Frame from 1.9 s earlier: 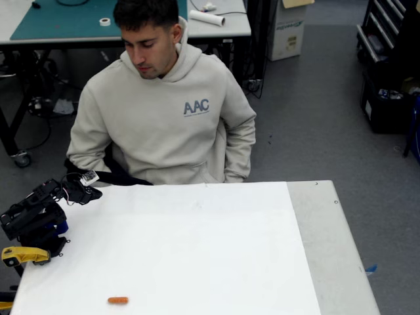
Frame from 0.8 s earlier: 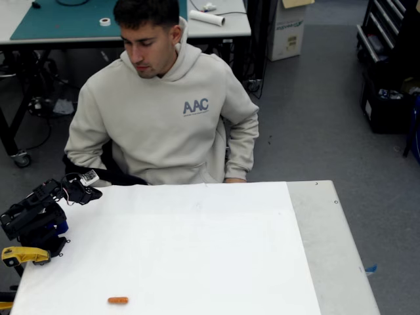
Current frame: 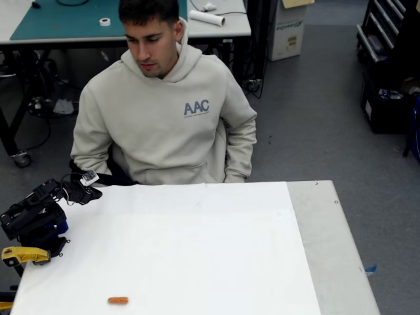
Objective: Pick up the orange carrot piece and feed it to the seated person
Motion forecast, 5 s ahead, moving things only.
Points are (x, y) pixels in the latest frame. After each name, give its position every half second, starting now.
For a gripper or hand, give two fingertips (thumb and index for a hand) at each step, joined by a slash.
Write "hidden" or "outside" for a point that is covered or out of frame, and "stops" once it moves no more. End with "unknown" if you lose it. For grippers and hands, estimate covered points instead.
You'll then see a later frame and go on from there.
hand on the right: outside outside outside outside (224, 178)/(231, 182) (229, 160)/(236, 163) (232, 148)/(240, 152) outside outside outside outside
gripper: (103, 195)/(103, 195) (103, 195)/(103, 195) (103, 195)/(103, 195) (103, 195)/(103, 195) (103, 195)/(103, 195) (103, 194)/(103, 194) (103, 195)/(103, 195) (104, 186)/(104, 186) (116, 194)/(116, 194) (128, 211)/(128, 211) (129, 238)/(129, 238)

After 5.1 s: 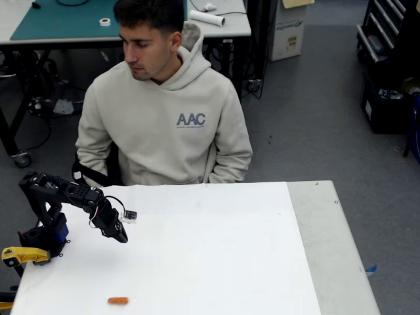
orange carrot piece: (118, 301) (118, 301) (118, 301) (118, 301) (118, 301) (118, 301) (118, 301) (118, 301) (118, 301) (119, 298) (131, 293)
gripper: (128, 243)/(128, 243) (127, 269)/(127, 269) (112, 290)/(112, 290) (112, 291)/(112, 291) (113, 292)/(106, 302) (117, 288)/(110, 299) (120, 293)/(114, 304) (121, 296)/(115, 308) (119, 298)/(112, 310) (118, 298)/(116, 301) (126, 297)/(124, 300)

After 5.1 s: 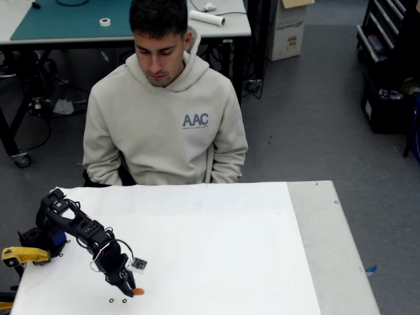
orange carrot piece: (135, 291) (148, 239) (162, 186) (172, 140) (167, 121) (165, 118) (161, 114) (159, 112) (159, 110) (158, 108) (158, 106)
gripper: (134, 294)/(132, 297) (163, 256)/(162, 259) (178, 200)/(178, 200) (177, 142)/(177, 140) (170, 122)/(170, 119) (169, 119)/(169, 117) (165, 115)/(165, 113) (162, 112)/(162, 109) (160, 109)/(160, 107) (159, 108)/(159, 106) (162, 111)/(162, 104)

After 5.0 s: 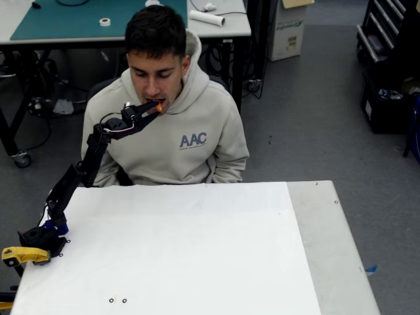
orange carrot piece: (158, 106) (159, 104) (160, 103) (160, 101) (160, 99) (159, 99) (158, 99) stops
gripper: (162, 111)/(162, 104) (173, 128)/(172, 121) (176, 152)/(176, 151) (185, 189)/(185, 188) (187, 227)/(187, 227) (176, 240)/(176, 240) (157, 221)/(157, 222) (135, 214)/(135, 214) (113, 211)/(113, 211) (115, 213)/(115, 214) (111, 219)/(111, 219)

